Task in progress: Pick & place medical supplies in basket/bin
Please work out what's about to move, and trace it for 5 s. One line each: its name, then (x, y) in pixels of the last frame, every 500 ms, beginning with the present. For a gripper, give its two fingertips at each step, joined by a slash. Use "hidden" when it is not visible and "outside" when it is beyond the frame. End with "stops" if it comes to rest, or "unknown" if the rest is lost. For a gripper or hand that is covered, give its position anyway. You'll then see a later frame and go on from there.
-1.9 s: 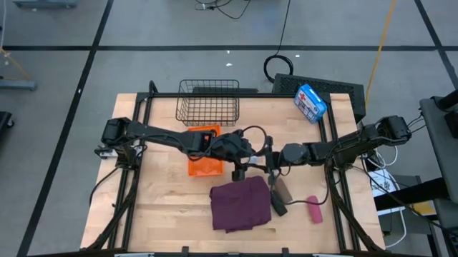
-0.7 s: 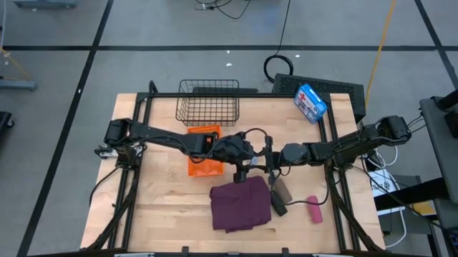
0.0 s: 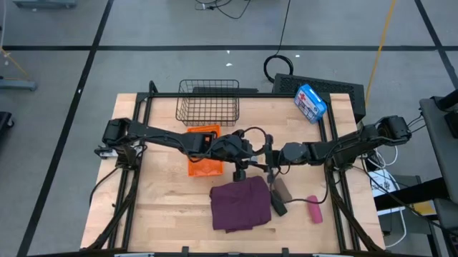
small white bottle: (253, 158) (235, 146) (205, 136) (197, 132) (196, 132) (195, 131) (195, 131) (195, 131) hidden hidden hidden
robot's left gripper: (256, 153)/(257, 160) (239, 140)/(241, 147) (207, 131)/(211, 136) (198, 128)/(202, 132) (196, 129)/(200, 132) (195, 126)/(203, 132) (197, 124)/(207, 133) (201, 125)/(209, 136) (213, 122)/(221, 136) (219, 123)/(228, 136) (219, 122)/(228, 136)
robot's right gripper: (248, 164)/(248, 156) (250, 163)/(250, 150) (251, 162)/(251, 149) (252, 166)/(251, 153) (252, 168)/(251, 154) (253, 168)/(252, 155) (268, 161)/(269, 148) (278, 161)/(281, 150) (274, 160)/(277, 150) (268, 160)/(271, 150) (263, 160)/(265, 151)

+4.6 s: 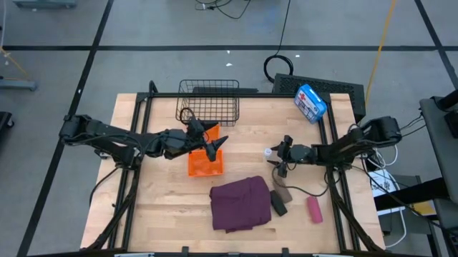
small white bottle: (268, 153) (264, 154) (260, 155) (253, 157) (248, 158) (247, 162) (246, 163) (239, 156) (226, 144) (219, 139) (213, 136)
robot's left gripper: (219, 122)/(228, 136) (219, 122)/(228, 136) (220, 122)/(229, 135) (229, 137)/(236, 151) (246, 149)/(252, 165) (245, 149)/(250, 166) (246, 151)/(250, 166) (248, 155)/(250, 162) (233, 137)/(236, 144) (210, 129)/(214, 132) (208, 129)/(212, 133)
robot's right gripper: (266, 160)/(269, 150) (264, 158)/(266, 150) (261, 156)/(263, 151) (249, 160)/(249, 154) (246, 160)/(247, 154) (246, 165)/(246, 159) (244, 166)/(244, 160) (244, 167)/(244, 160) (246, 168)/(247, 157) (248, 165)/(249, 154) (248, 165)/(249, 154)

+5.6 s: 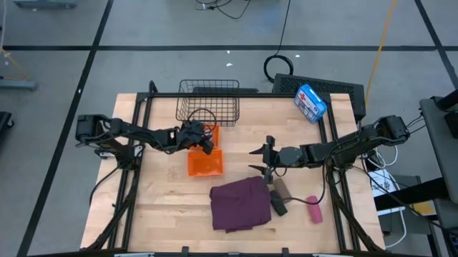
robot's left gripper: (207, 132)/(212, 136) (206, 131)/(213, 137) (207, 124)/(216, 132) (200, 122)/(202, 131) (194, 120)/(194, 130) stops
robot's right gripper: (248, 165)/(249, 154) (248, 165)/(249, 154) (249, 165)/(250, 154) (256, 174)/(255, 162) (273, 184)/(270, 172) (274, 184)/(271, 173) (274, 185)/(271, 173) (276, 190)/(271, 179) (291, 197)/(293, 187) (313, 218)/(320, 210) (311, 212)/(318, 206)

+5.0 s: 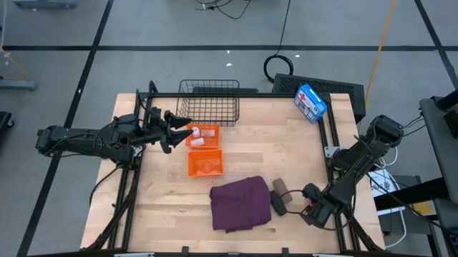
pink bandage roll: hidden hidden hidden (266, 167) (258, 159) (253, 158) (248, 162) (247, 159) (247, 151) (248, 142) (246, 144)
robot's left gripper: (194, 120)/(194, 130) (194, 119)/(194, 130) (194, 119)/(194, 130) (194, 119)/(194, 130) (192, 116)/(193, 126) (212, 127)/(213, 139) (244, 150)/(245, 166) (248, 153)/(251, 168) (250, 157)/(250, 161) (251, 139)/(252, 142) (241, 141)/(241, 144)
robot's right gripper: (311, 212)/(318, 206) (308, 200)/(311, 198) (293, 173)/(295, 170) (264, 168)/(265, 165) (256, 161)/(257, 157) (252, 158)/(253, 154) (246, 163)/(246, 159) (245, 168)/(245, 165) (246, 170)/(246, 166) (260, 165)/(262, 155) (263, 155)/(264, 145)

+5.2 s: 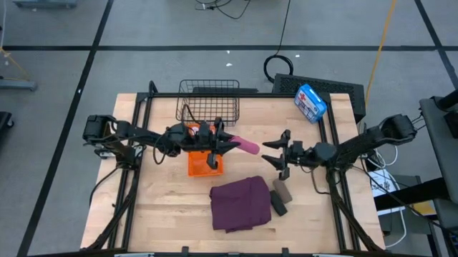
pink bandage roll: (245, 145) (245, 146) (244, 147) (244, 153) (243, 160) (240, 165) (227, 163) (214, 161) (204, 158) (204, 157) (204, 160)
robot's left gripper: (241, 140)/(240, 144) (240, 140)/(240, 143) (238, 139)/(238, 144) (224, 143)/(227, 155) (242, 161)/(242, 173) (236, 162)/(237, 165) (211, 162)/(211, 165) (207, 162)/(207, 165) (205, 153)/(206, 158) (204, 146)/(206, 157) (209, 137)/(212, 149)
robot's right gripper: (261, 155)/(262, 144) (251, 155)/(251, 145) (250, 155)/(250, 152) (248, 165)/(247, 162) (248, 170)/(248, 167) (248, 167)/(248, 163) (256, 165)/(255, 151) (255, 164)/(255, 153) (255, 164)/(255, 153) (256, 165)/(255, 153) (280, 176)/(281, 166)

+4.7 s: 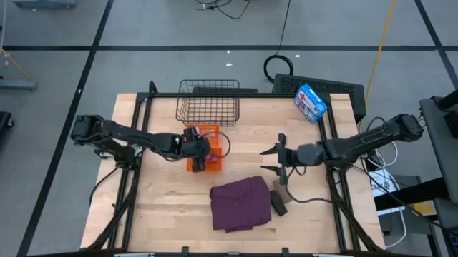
brown bandage roll: (282, 191) (282, 191) (281, 191) (279, 193) (276, 191) (268, 180) (257, 174) (251, 172) (250, 168) (253, 158) (253, 157)
robot's left gripper: (204, 143)/(207, 154) (210, 134)/(214, 146) (210, 134)/(215, 146) (210, 134)/(215, 146) (211, 135)/(216, 145) (237, 152)/(239, 164) (248, 164)/(248, 176) (248, 162)/(248, 173) (247, 166)/(247, 168) (249, 154)/(249, 156) (245, 156)/(245, 158)
robot's right gripper: (260, 166)/(260, 155) (286, 187)/(289, 178) (282, 200)/(285, 191) (282, 198)/(284, 191) (283, 191)/(284, 189) (270, 183)/(270, 181) (259, 177)/(259, 175) (252, 173)/(252, 171) (252, 173)/(252, 171) (268, 165)/(270, 157) (266, 162)/(267, 154)

